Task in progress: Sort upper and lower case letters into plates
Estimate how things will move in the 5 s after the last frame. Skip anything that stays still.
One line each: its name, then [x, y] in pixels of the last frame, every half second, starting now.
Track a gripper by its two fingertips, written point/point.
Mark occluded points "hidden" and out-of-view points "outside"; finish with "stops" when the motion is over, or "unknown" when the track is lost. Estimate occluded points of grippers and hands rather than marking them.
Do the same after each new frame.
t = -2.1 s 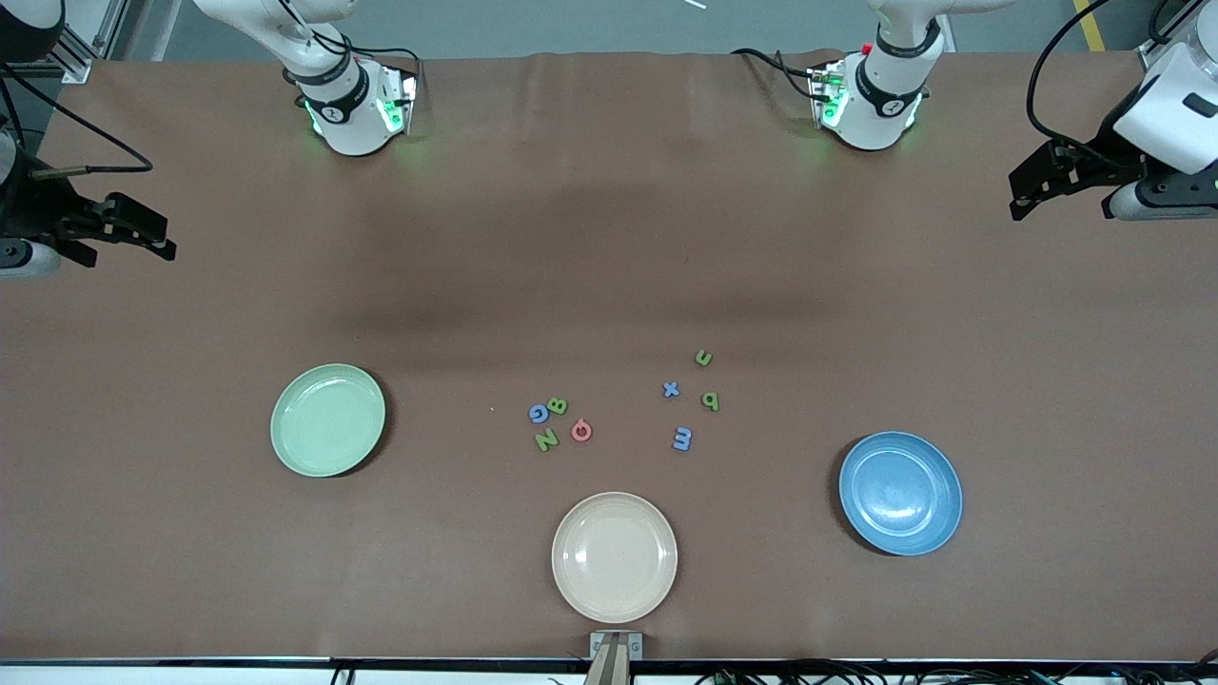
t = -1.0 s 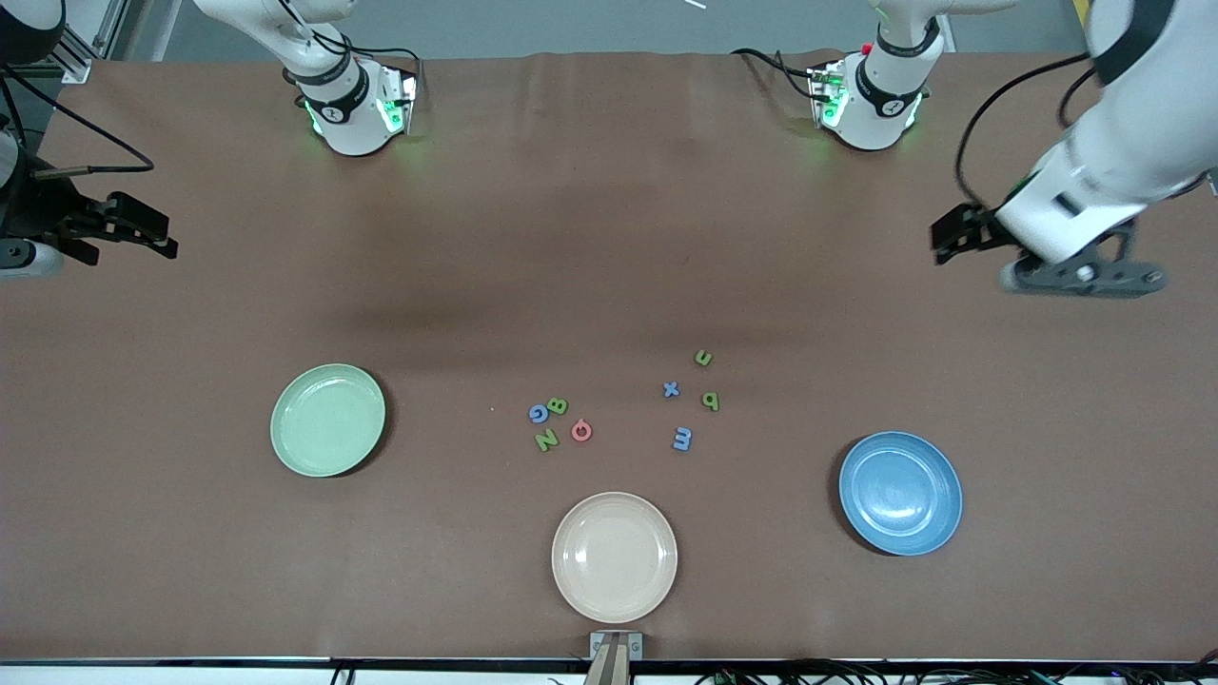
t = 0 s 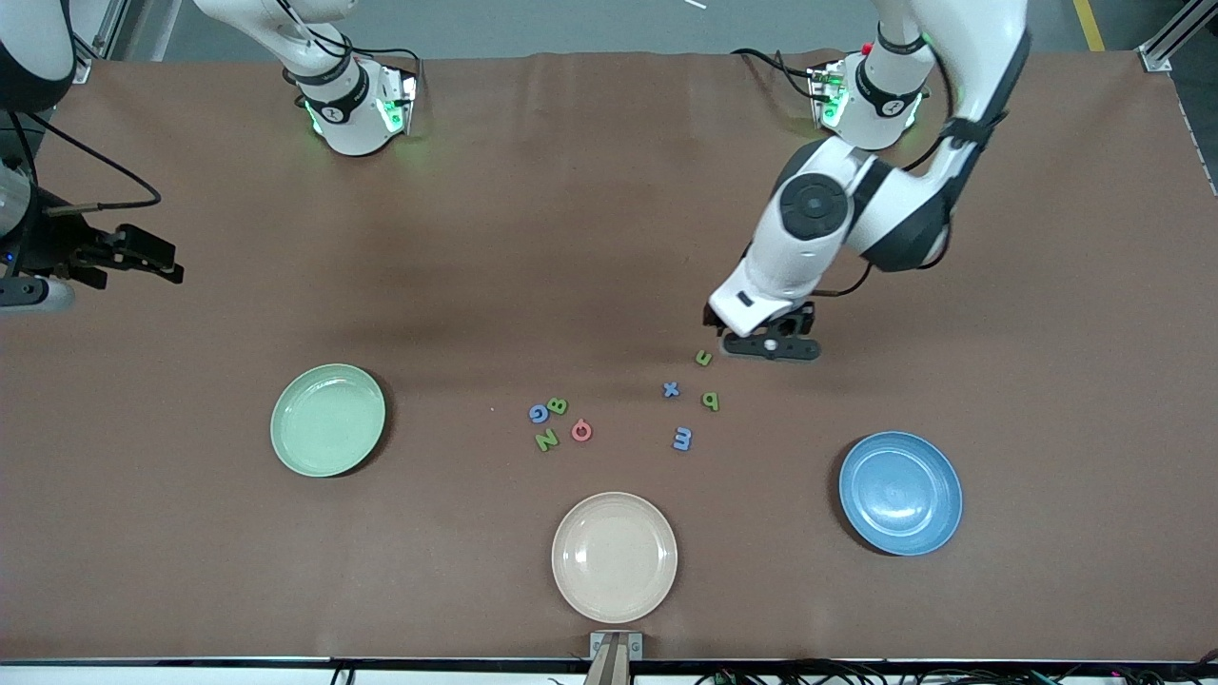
green letter u: [702, 358] hidden hidden hidden hidden hidden hidden hidden hidden [912, 462] [912, 462]
robot's left gripper: [717, 333]/[772, 338] [680, 346]/[724, 357] [678, 347]/[713, 360] [686, 354]/[701, 359] [721, 386]/[735, 391] [843, 439]/[859, 443] [897, 457]/[913, 460] [888, 456]/[928, 464] [806, 423]/[860, 426] [715, 390]/[763, 385] [695, 391]/[731, 386]
robot's right gripper: [111, 284]/[180, 279] [158, 328]/[220, 324] [284, 379]/[340, 378] [451, 401]/[504, 398] [497, 430]/[534, 423] [514, 437]/[550, 430] [527, 441]/[561, 435] [535, 441]/[559, 436] [501, 452]/[519, 449] [359, 449]/[377, 444] [335, 397]/[351, 392]

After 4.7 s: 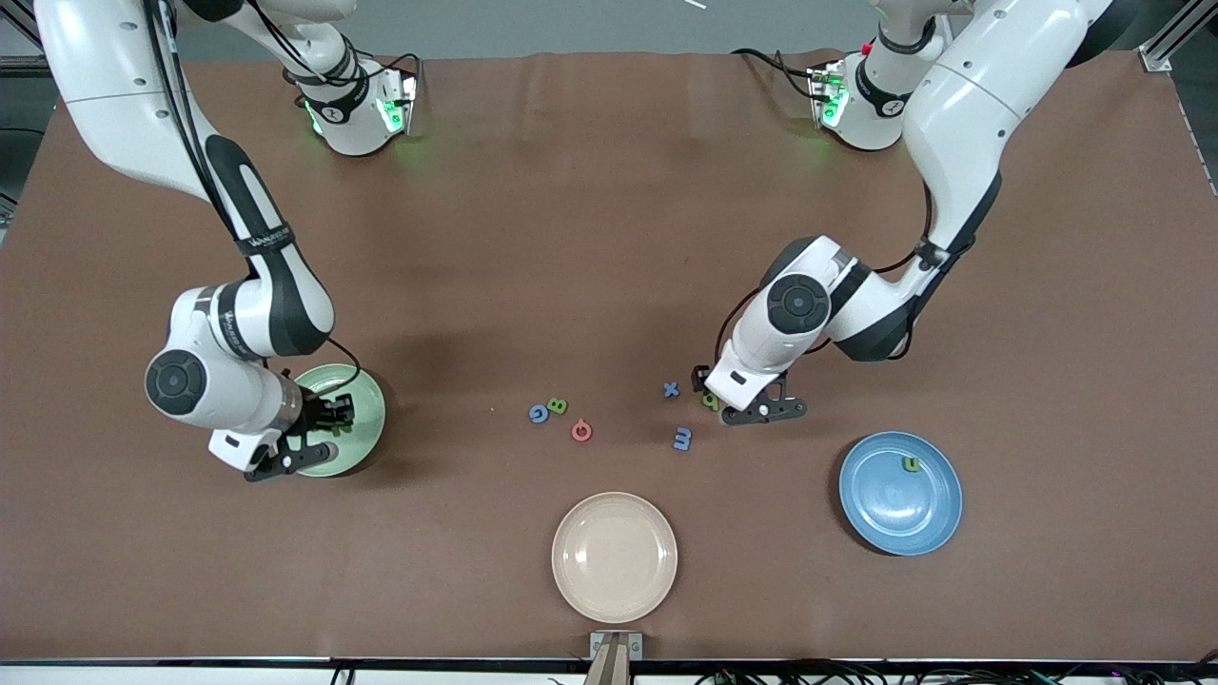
green letter p: [710, 400] hidden hidden hidden hidden hidden hidden hidden hidden [877, 476] [877, 476]
robot's left gripper: [705, 390]/[746, 385] [697, 396]/[731, 392] [694, 399]/[725, 395] [703, 401]/[717, 399] [741, 435]/[756, 433] [840, 469]/[856, 469] [891, 473]/[907, 473] [867, 473]/[900, 473] [806, 458]/[858, 450] [727, 426]/[779, 428] [684, 419]/[723, 427]
robot's right gripper: [332, 425]/[349, 420] [339, 391]/[356, 386] [347, 407]/[399, 399] [475, 401]/[523, 408] [505, 412]/[541, 422] [517, 414]/[550, 424] [527, 416]/[546, 421] [512, 420]/[529, 424] [350, 435]/[370, 435] [310, 416]/[329, 413] [285, 414]/[334, 409]

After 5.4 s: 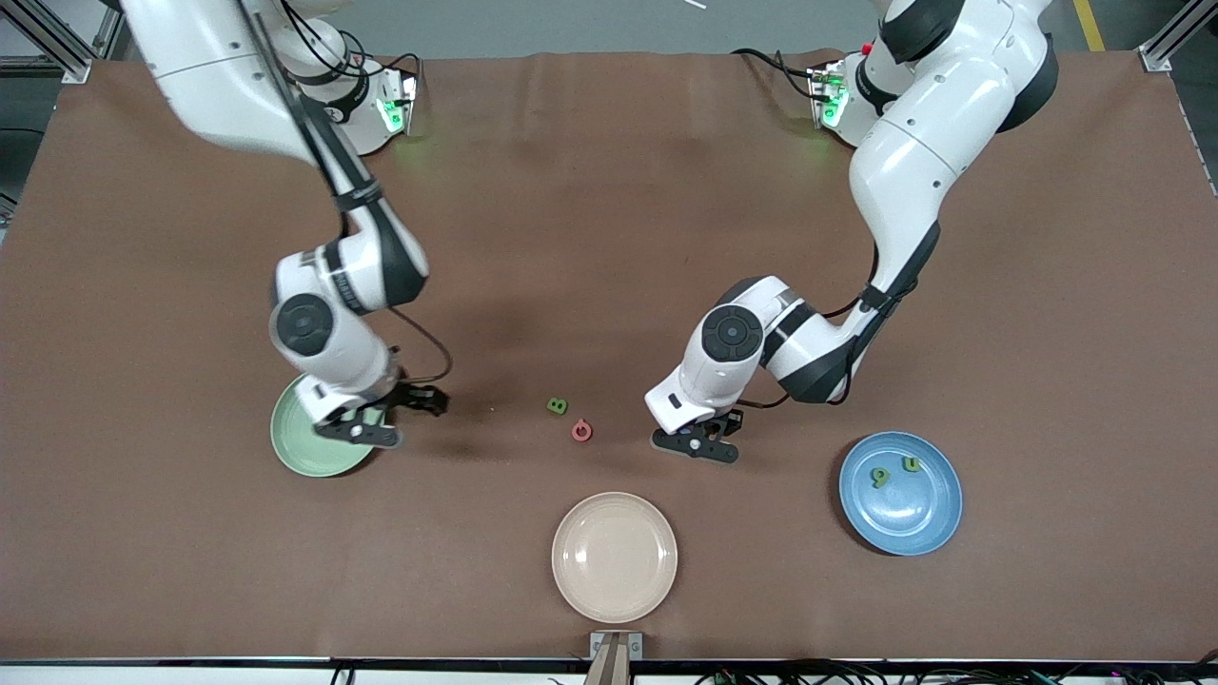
green letter B: [558, 405] [558, 405] hidden hidden hidden hidden hidden [360, 417] stops
robot's left gripper: [670, 425]/[703, 433] [668, 433]/[694, 439] [671, 434]/[685, 437] [728, 474]/[743, 477] [837, 491]/[852, 494] [920, 488]/[935, 493] [915, 484]/[947, 494] [818, 458]/[873, 470] [703, 414]/[750, 413] [659, 393]/[693, 388] [653, 393]/[681, 389]
robot's right gripper: [387, 404]/[437, 411] [496, 399]/[537, 415] [532, 402]/[563, 418] [547, 403]/[563, 410] [536, 409]/[551, 416] [414, 434]/[432, 438] [341, 420]/[359, 421] [340, 413]/[384, 417] [445, 410]/[492, 430] [522, 412]/[561, 443] [553, 412]/[589, 440]

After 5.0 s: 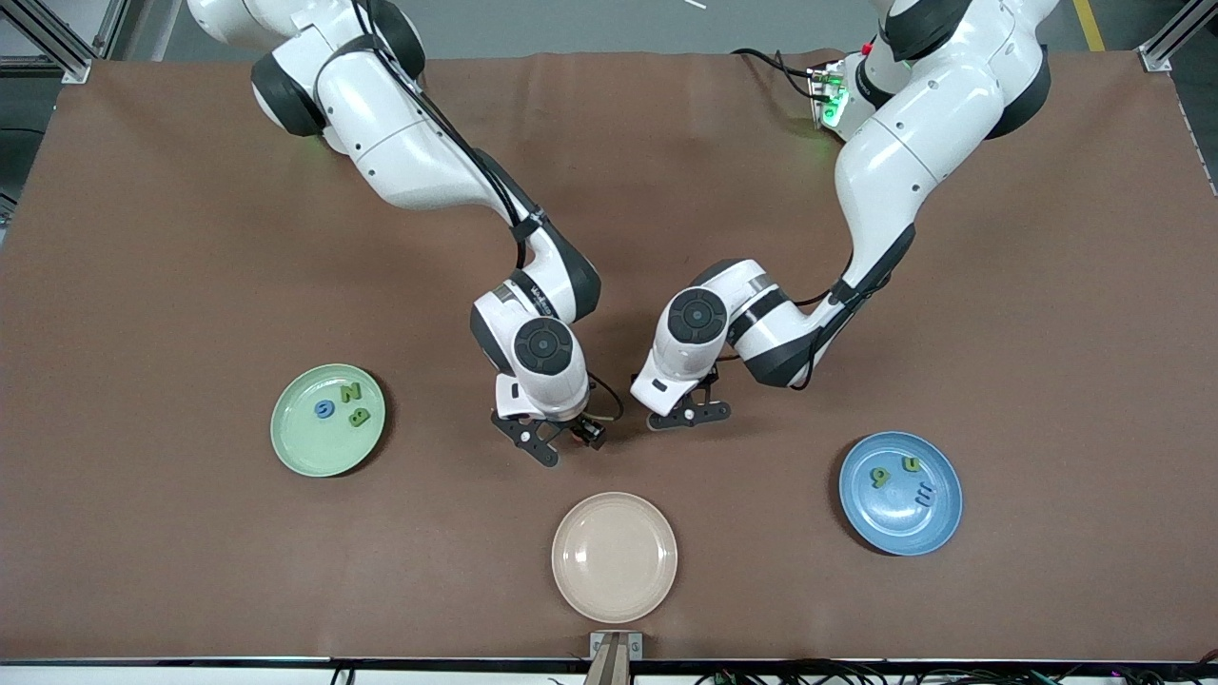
robot's left gripper: [653, 393]/[681, 389] [657, 389]/[680, 386] [669, 397]/[682, 395] [752, 436]/[767, 434] [868, 468]/[884, 469] [905, 497]/[920, 501] [894, 508]/[919, 518] [893, 468]/[951, 489] [945, 387]/[1012, 402] [945, 360]/[1019, 365] [964, 355]/[1039, 358]
robot's right gripper: [553, 412]/[589, 440] [565, 421]/[593, 441] [573, 424]/[589, 434] [495, 448]/[513, 455] [342, 443]/[363, 444] [324, 426]/[343, 425] [287, 423]/[339, 422] [186, 372]/[249, 376] [138, 342]/[208, 348] [141, 342]/[211, 346] [141, 326]/[210, 329]

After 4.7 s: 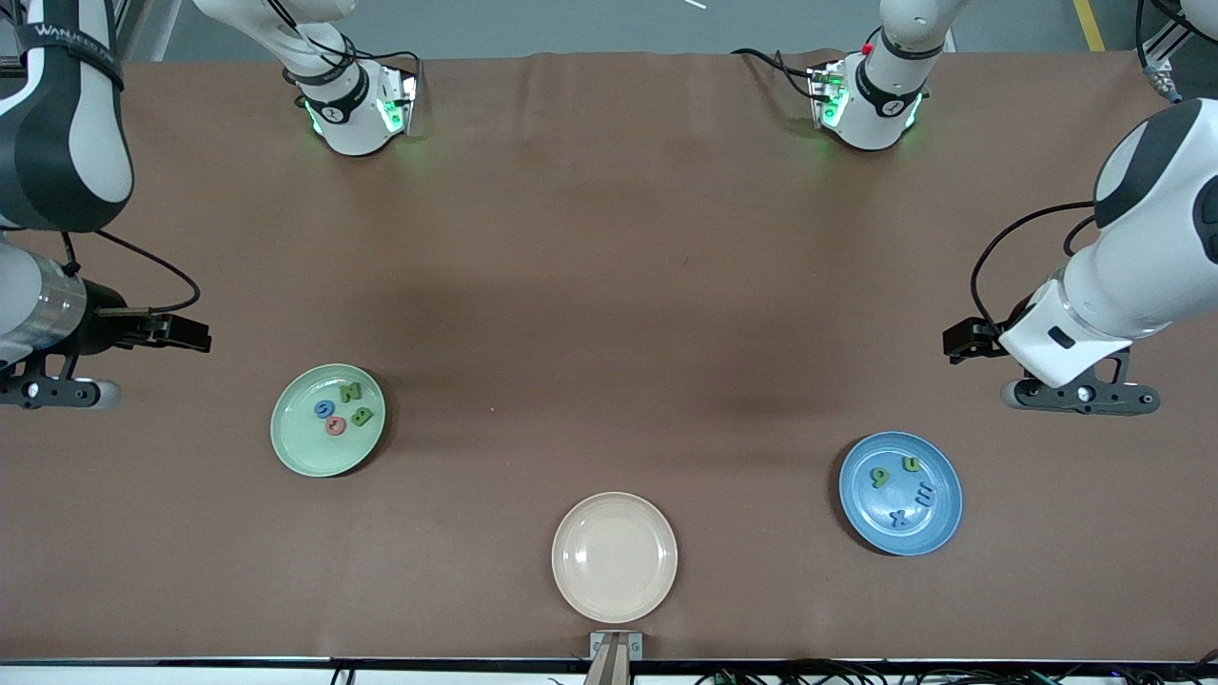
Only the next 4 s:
robot's left gripper: [954, 357]/[1029, 361] [969, 356]/[1044, 359] [962, 355]/[1035, 352] [1008, 319]/[1084, 312] [1039, 263]/[1120, 257] [1039, 240]/[1123, 235] [1026, 234]/[1110, 232] [1012, 232]/[1093, 231] [1005, 231]/[1086, 230]
robot's right gripper: [137, 341]/[207, 344] [137, 314]/[206, 317] [132, 285]/[202, 288] [130, 270]/[200, 272] [99, 261]/[172, 261] [106, 262]/[179, 261] stops

